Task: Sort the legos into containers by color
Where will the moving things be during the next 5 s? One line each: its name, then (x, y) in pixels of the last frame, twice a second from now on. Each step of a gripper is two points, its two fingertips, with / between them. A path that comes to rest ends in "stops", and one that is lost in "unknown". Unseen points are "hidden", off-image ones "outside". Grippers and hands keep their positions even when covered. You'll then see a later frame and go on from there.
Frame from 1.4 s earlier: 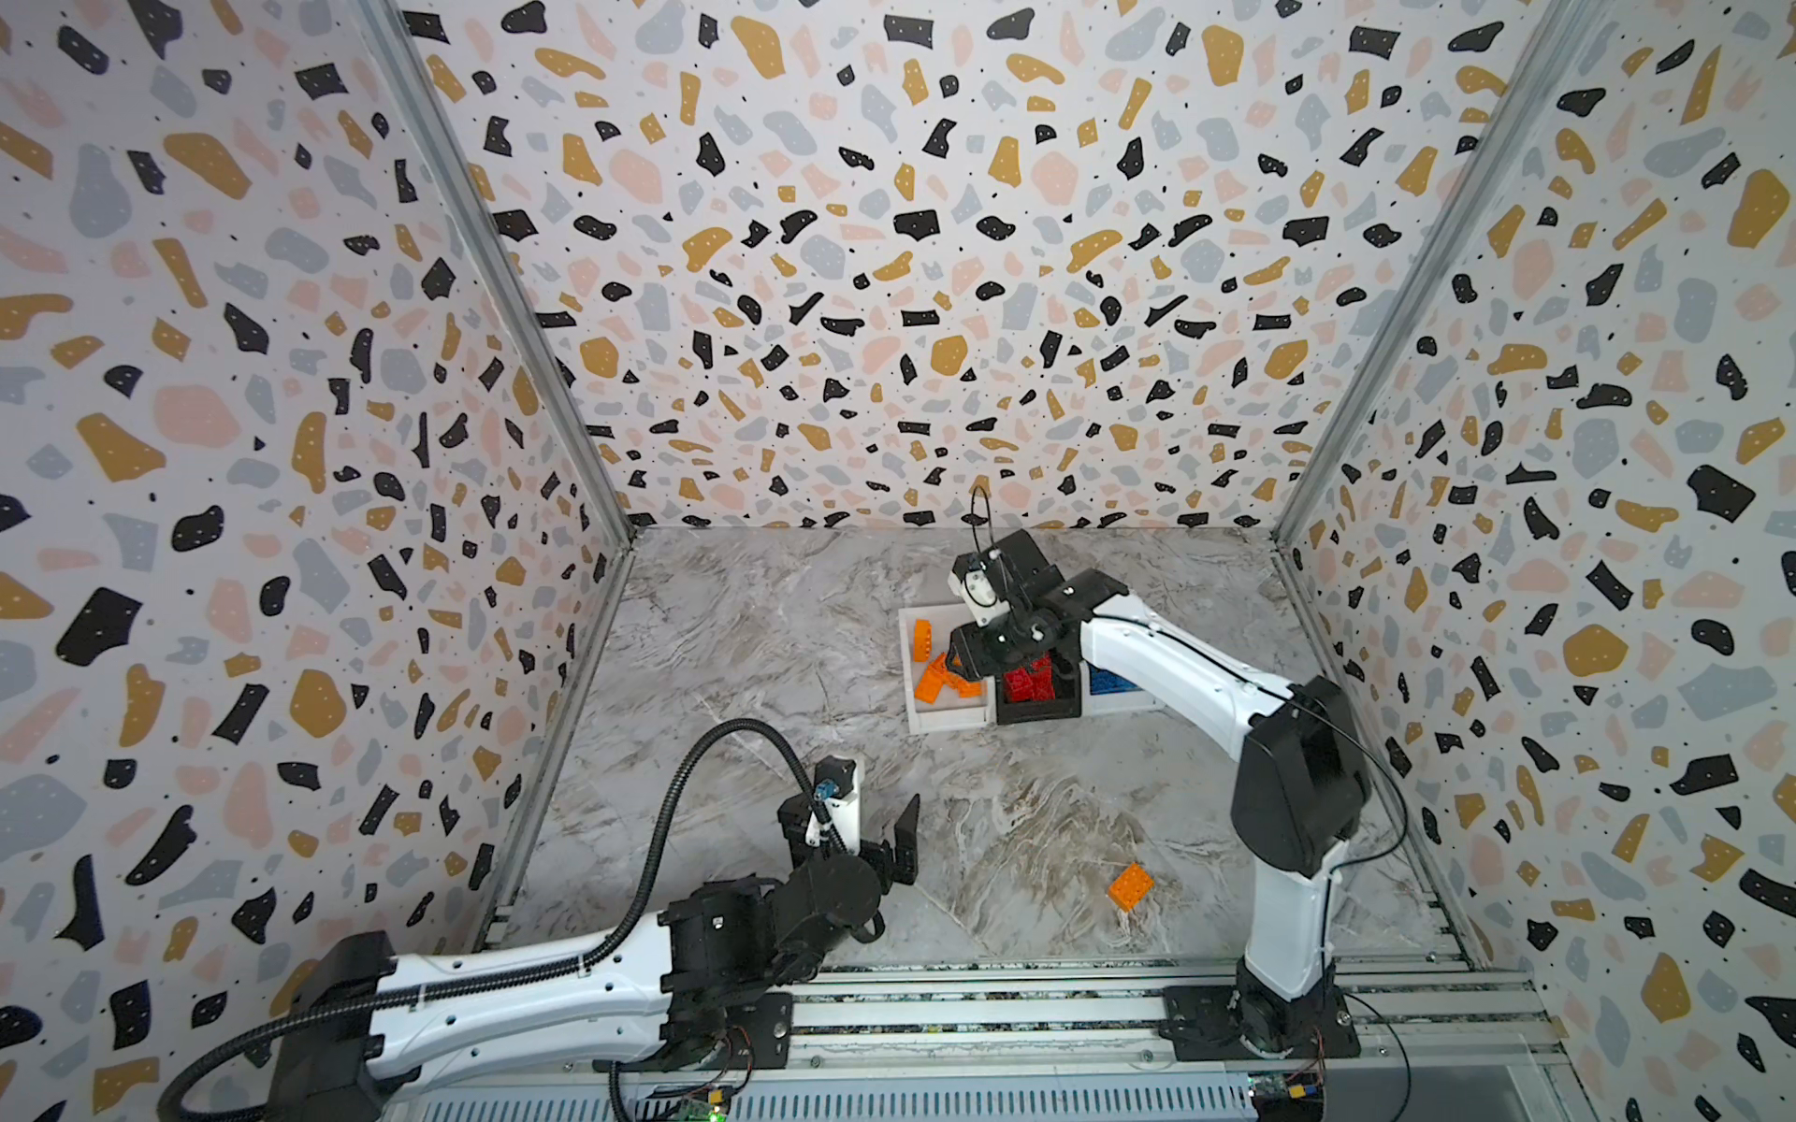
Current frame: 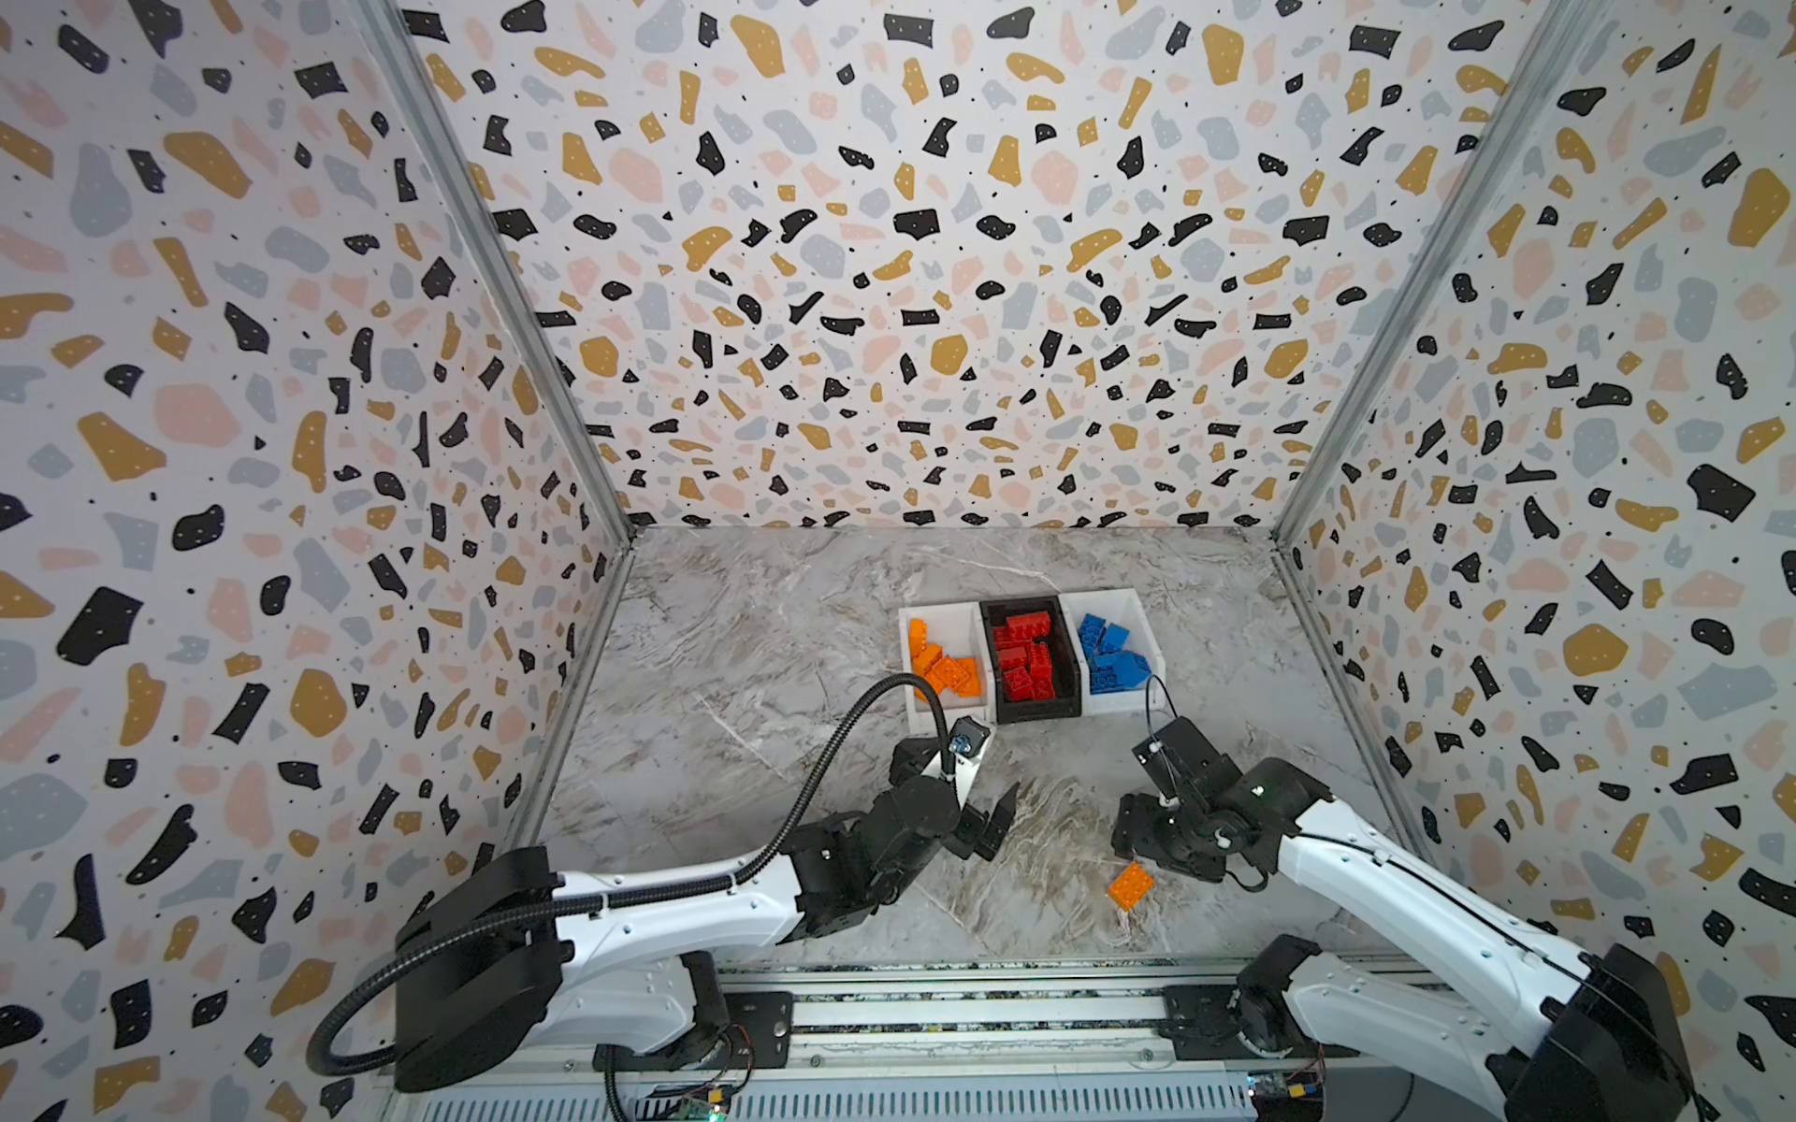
orange lego brick: (1131, 886) (1129, 889) (1111, 868) (1053, 778) (960, 685) (929, 655) stops
robot's left gripper: (946, 741)/(1015, 786) (925, 747)/(995, 791) (878, 757)/(951, 796) (825, 758)/(904, 779) (777, 758)/(860, 761) (675, 733)/(758, 704) (636, 746)/(713, 714) (651, 732)/(726, 706) stops
robot's right gripper: (1112, 836)/(1165, 854) (1114, 870)/(1159, 895) (1108, 871)/(1131, 884) (1023, 707)/(1043, 713) (923, 618)/(962, 621) (977, 624)/(1037, 615) (1132, 673)/(1201, 666) (1158, 691)/(1226, 685) stops

